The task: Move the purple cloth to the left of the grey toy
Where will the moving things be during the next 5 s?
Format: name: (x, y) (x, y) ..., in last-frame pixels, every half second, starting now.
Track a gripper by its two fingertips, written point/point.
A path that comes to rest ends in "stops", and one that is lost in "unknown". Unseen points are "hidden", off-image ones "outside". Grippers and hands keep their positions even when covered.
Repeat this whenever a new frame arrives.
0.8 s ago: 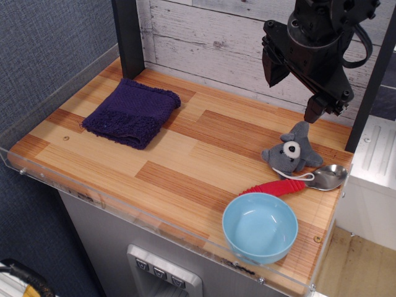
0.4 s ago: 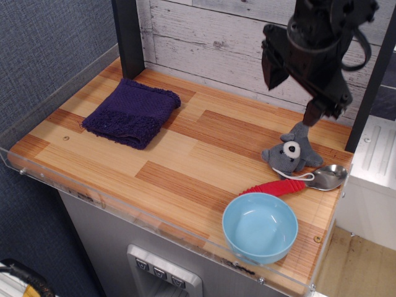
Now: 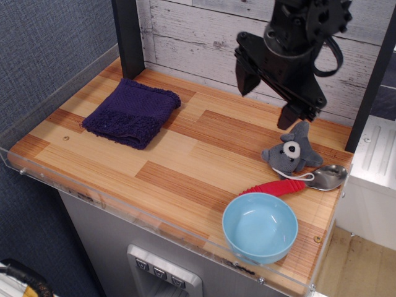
purple cloth: (132, 113) (132, 113) (132, 113) (132, 113) (132, 113) (132, 113) (134, 111) (143, 109) (165, 111) (205, 118) (247, 125)
black robot gripper: (243, 96)/(282, 129) (210, 97)/(251, 122) (177, 98)/(221, 115) (135, 97)/(181, 111) (100, 103)/(144, 115) (85, 115)/(127, 125) (92, 118)/(132, 126) (104, 118)/(143, 125) (127, 119)/(164, 126) (165, 123)/(202, 132) (205, 128)/(243, 139)

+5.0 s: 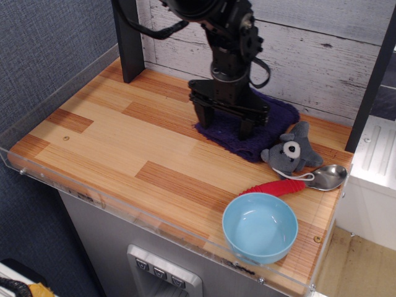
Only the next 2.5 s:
purple cloth: (247, 125) (253, 127) (257, 129) stops
black robot gripper: (205, 128)/(243, 139) (211, 123)/(249, 138) (218, 102)/(256, 121) (225, 60)/(262, 86) (228, 52)/(263, 82) (230, 50)/(265, 81)

